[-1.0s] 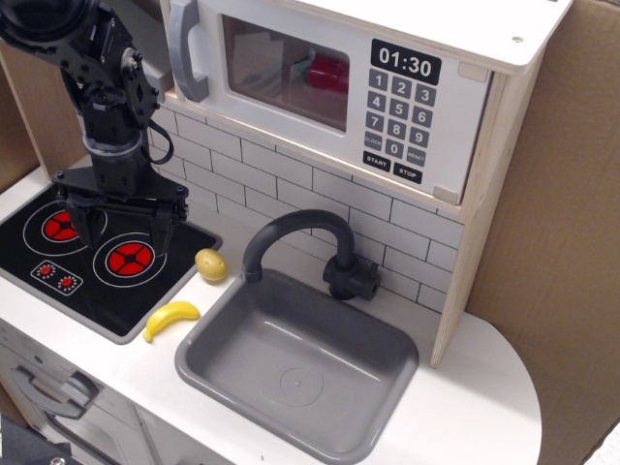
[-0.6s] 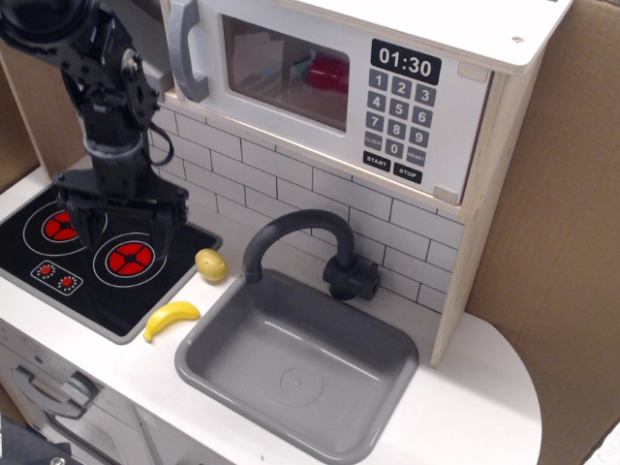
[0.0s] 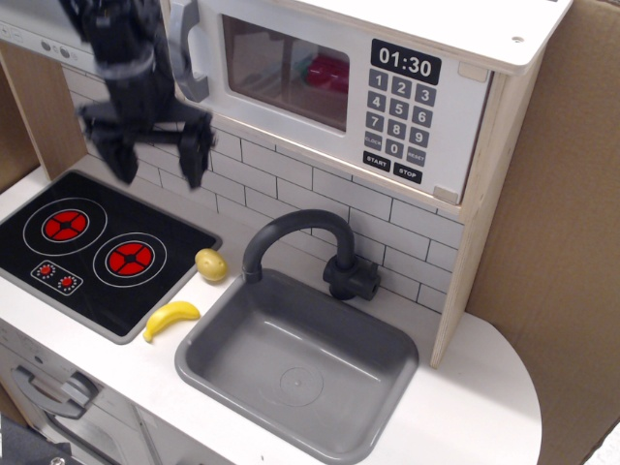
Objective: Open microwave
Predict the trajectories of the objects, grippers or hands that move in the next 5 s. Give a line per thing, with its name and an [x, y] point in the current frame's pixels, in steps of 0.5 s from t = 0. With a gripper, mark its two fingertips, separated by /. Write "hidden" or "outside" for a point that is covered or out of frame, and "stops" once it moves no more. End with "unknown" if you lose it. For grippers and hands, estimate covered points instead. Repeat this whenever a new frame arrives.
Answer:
white microwave door with gray handle: [322, 88] [322, 88] [322, 88] [322, 88] [322, 88] [322, 88] [305, 106] [296, 114] [295, 114] [295, 114] [293, 122]
black robot gripper: [127, 183]/[195, 188] [139, 111]/[204, 118] [135, 84]/[192, 96] [147, 74]/[197, 85] [157, 68]/[197, 78] [163, 70]/[187, 75] [124, 105]/[150, 110] [109, 85]/[157, 84] [119, 22]/[197, 12] [115, 38]/[186, 37] [124, 80]/[190, 91]

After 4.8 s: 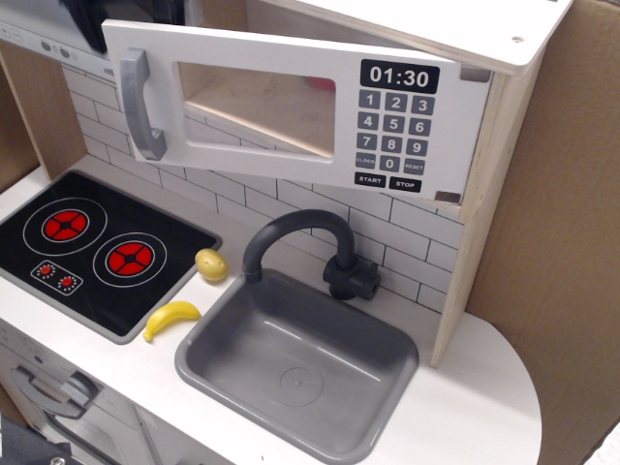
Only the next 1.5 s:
white microwave door with gray handle: [295, 114] [288, 134] [296, 188] [309, 220]
black robot gripper: [105, 53]/[172, 63] [152, 121]/[215, 134] [209, 184]/[279, 194] [261, 214]/[336, 221]

